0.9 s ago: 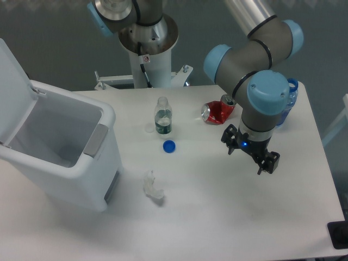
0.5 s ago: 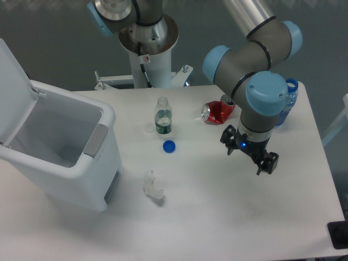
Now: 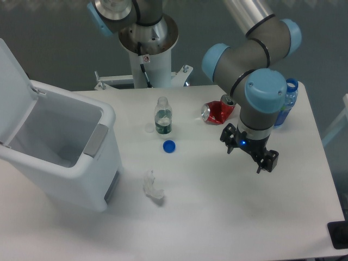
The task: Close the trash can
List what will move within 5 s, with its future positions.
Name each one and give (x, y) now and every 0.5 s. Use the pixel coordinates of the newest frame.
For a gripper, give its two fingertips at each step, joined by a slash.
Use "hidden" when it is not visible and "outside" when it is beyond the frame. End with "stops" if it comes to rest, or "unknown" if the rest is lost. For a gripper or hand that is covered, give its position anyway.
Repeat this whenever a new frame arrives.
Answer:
white trash can lid: (9, 94) (9, 94) (9, 94) (9, 94) (9, 94) (9, 94) (9, 94) (9, 94) (10, 94) (13, 96) (15, 98)
gripper: (258, 169)/(230, 151) (255, 162)/(226, 146) (217, 148)/(212, 146) (170, 118)/(168, 118) (104, 78)/(101, 77) (46, 39)/(44, 38) (7, 33)/(5, 31) outside outside outside (10, 65)/(8, 63)

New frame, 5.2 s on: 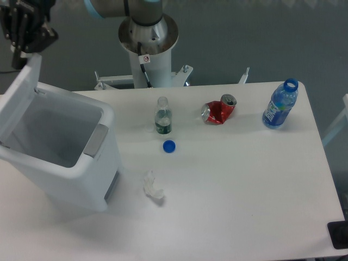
white trash can lid: (16, 99) (24, 106) (33, 113) (41, 121) (43, 123) (45, 125) (46, 126) stops
gripper: (20, 69)/(18, 68) (41, 89)/(39, 88) (53, 111)/(50, 109) (72, 123)/(70, 121) (76, 131)/(73, 130) (78, 135)/(75, 134) (79, 138)/(76, 137) (79, 139)/(77, 138) (80, 140)/(78, 139) (90, 143)/(77, 136) (136, 142)/(98, 126)

